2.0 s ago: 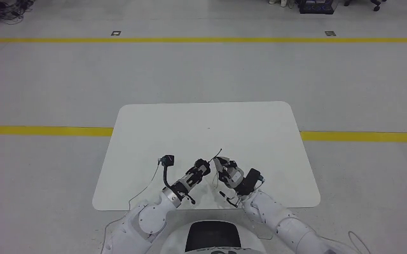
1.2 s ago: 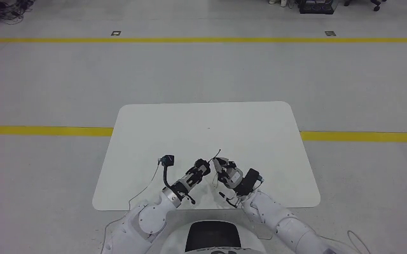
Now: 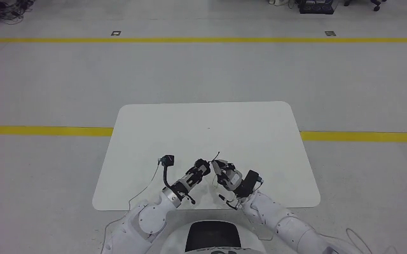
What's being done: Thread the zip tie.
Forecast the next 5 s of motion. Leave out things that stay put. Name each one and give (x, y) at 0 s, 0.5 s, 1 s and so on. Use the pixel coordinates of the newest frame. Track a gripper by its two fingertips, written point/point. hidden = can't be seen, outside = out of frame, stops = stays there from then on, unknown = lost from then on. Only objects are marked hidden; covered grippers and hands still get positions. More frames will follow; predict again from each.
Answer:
robot's right gripper: (212, 160)/(213, 160) (213, 159)/(213, 159) (213, 160)/(213, 160) (212, 160)/(212, 159) (213, 158)/(213, 158) (212, 160)/(212, 160) (212, 163)/(216, 158) (211, 180)/(230, 152) (216, 184)/(240, 154) (218, 184)/(243, 155) (215, 182)/(242, 154)

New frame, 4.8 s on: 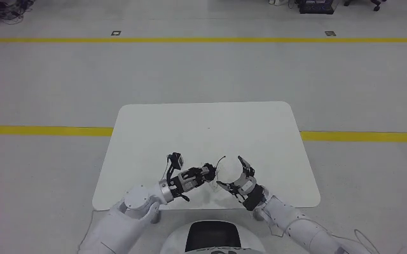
robot's right gripper: (216, 184)/(241, 155) (214, 181)/(241, 154) (212, 180)/(237, 155) (211, 175)/(227, 158) (211, 174)/(223, 160) (217, 167)/(218, 165) (218, 165)/(218, 165) (220, 164)/(220, 163) (221, 163)/(222, 163) stops

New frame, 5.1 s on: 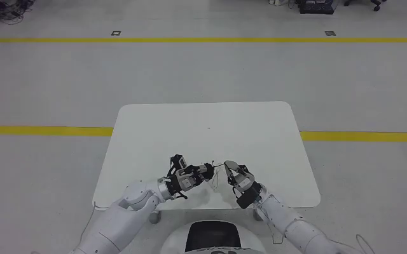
robot's right gripper: (223, 162)/(224, 162) (225, 162)/(225, 161) (226, 161)/(226, 161) (227, 160)/(227, 160) (229, 159)/(229, 158) (229, 157)/(229, 157) (228, 158)/(228, 158) (222, 162)/(222, 162) (219, 164)/(220, 164) (221, 180)/(238, 159) (214, 181)/(234, 154)

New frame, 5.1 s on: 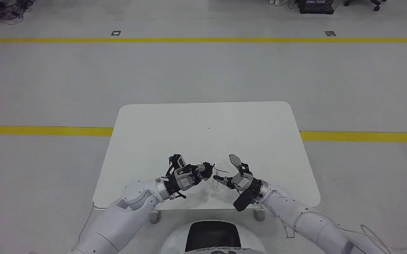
robot's left gripper: (211, 166)/(211, 166) (211, 166)/(211, 166) (211, 166)/(211, 166) (211, 166)/(210, 166) (211, 166)/(211, 166) (211, 166)/(211, 166) (211, 166)/(211, 165) (208, 163)/(208, 163) (201, 162)/(201, 161) (202, 166)/(202, 165) (207, 168)/(207, 168)
robot's right gripper: (213, 179)/(232, 154) (218, 167)/(218, 166) (217, 167)/(217, 167) (217, 169)/(217, 168) (218, 168)/(218, 168) (218, 169)/(218, 168) (215, 169)/(215, 169) (217, 169)/(217, 169) (224, 170)/(228, 166) (226, 181)/(250, 152) (246, 179)/(266, 149)

